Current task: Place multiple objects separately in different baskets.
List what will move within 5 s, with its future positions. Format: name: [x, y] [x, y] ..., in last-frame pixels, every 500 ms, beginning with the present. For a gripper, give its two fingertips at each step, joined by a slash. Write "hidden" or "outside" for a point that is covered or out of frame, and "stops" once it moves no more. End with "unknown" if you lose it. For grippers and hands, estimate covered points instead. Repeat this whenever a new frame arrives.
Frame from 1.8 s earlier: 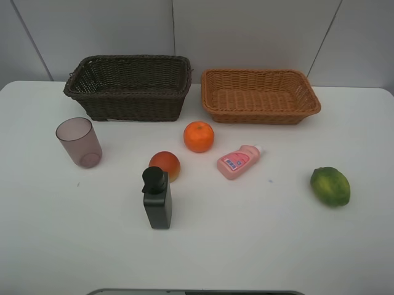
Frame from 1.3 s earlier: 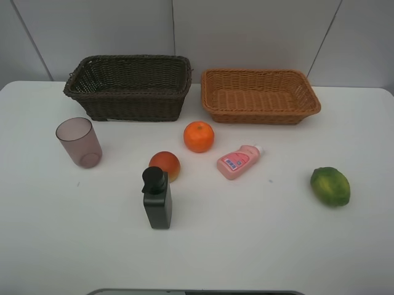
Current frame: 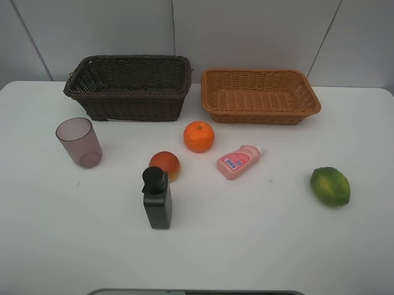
black robot gripper: outside outside outside [309, 147]/[353, 141] [304, 156]/[346, 150] [314, 157]/[362, 154] [312, 170]/[361, 168] [304, 185]/[351, 182] [303, 192]/[350, 187] [306, 193]/[347, 189] [309, 193]/[344, 189]

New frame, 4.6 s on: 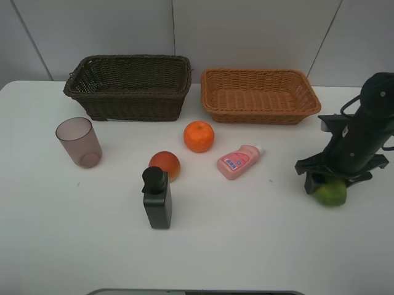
green mango: [329, 187] [329, 187] [329, 176] [308, 123] [285, 87] [268, 85] [263, 94] [261, 93] stops
black robot gripper: [309, 193]/[344, 189] [309, 193]/[344, 189] [308, 182]/[344, 178] [288, 130]/[323, 125] [267, 92]/[299, 87] [253, 88]/[280, 85] [246, 97]/[273, 94] [228, 98]/[261, 95] [210, 99]/[249, 96] [191, 101]/[237, 99] [178, 114]/[223, 114]

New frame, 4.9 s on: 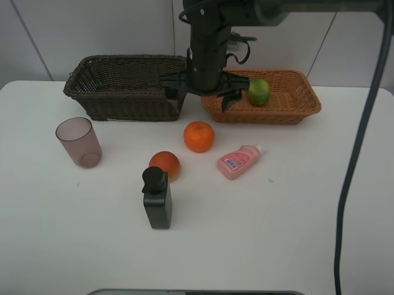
orange: [199, 136] [199, 136] [199, 136] [199, 136] [200, 137] [200, 137] [200, 127] [218, 107] [245, 94] [271, 87] [289, 86]
black robot gripper: [177, 112]/[223, 112] [180, 123]/[223, 125] [180, 132]/[221, 135] [180, 142]/[219, 145] [183, 143]/[217, 145] [184, 143]/[215, 145] [183, 133]/[217, 136] [198, 116]/[235, 113] [225, 103]/[261, 98] [252, 95]/[287, 90] [272, 93]/[304, 89]

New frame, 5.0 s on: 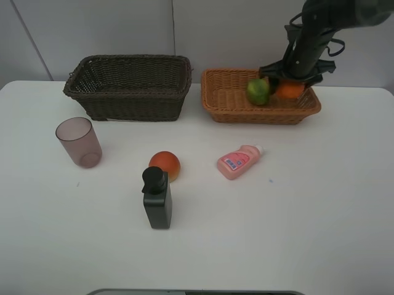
orange: [289, 86] [283, 98] stops
black robot gripper: [272, 93]/[304, 89] [269, 96]/[300, 94] [265, 92]/[300, 92] [248, 96]/[287, 95] [212, 110]/[252, 100] [175, 128]/[217, 112] [149, 151]/[193, 139] [145, 161]/[187, 150] [143, 168]/[186, 159] [143, 173]/[185, 165] [150, 171]/[183, 164]

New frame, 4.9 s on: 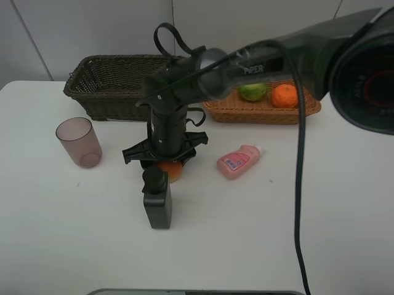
red-yellow peach: [167, 167] [168, 162] [176, 149] [205, 113] [229, 81] [235, 76] [231, 88] [229, 94] [226, 96] stops
black robot gripper: [150, 173]/[182, 166] [151, 167]/[184, 159] [160, 155]/[192, 145] [188, 119]/[221, 109] [213, 84]/[244, 79] [219, 77]/[249, 76] [216, 87]/[246, 89] [219, 93]/[250, 94] [227, 96]/[264, 98] [236, 106]/[276, 110] [237, 124]/[277, 138]

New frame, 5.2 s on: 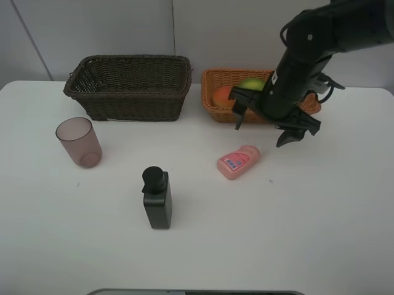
pink bottle: [239, 161] [239, 161] [239, 161] [238, 161] [235, 160] [235, 160] [232, 149] [198, 100] [170, 59] [161, 50] [160, 64]
black robot gripper: [237, 129]/[277, 147] [217, 138]/[254, 156] [219, 149]/[256, 167] [221, 157]/[254, 173] [222, 159]/[245, 171] [222, 159]/[244, 171] [218, 156]/[246, 157] [184, 106]/[212, 106] [154, 61]/[183, 61] [145, 49]/[174, 48] [144, 64]/[173, 64]

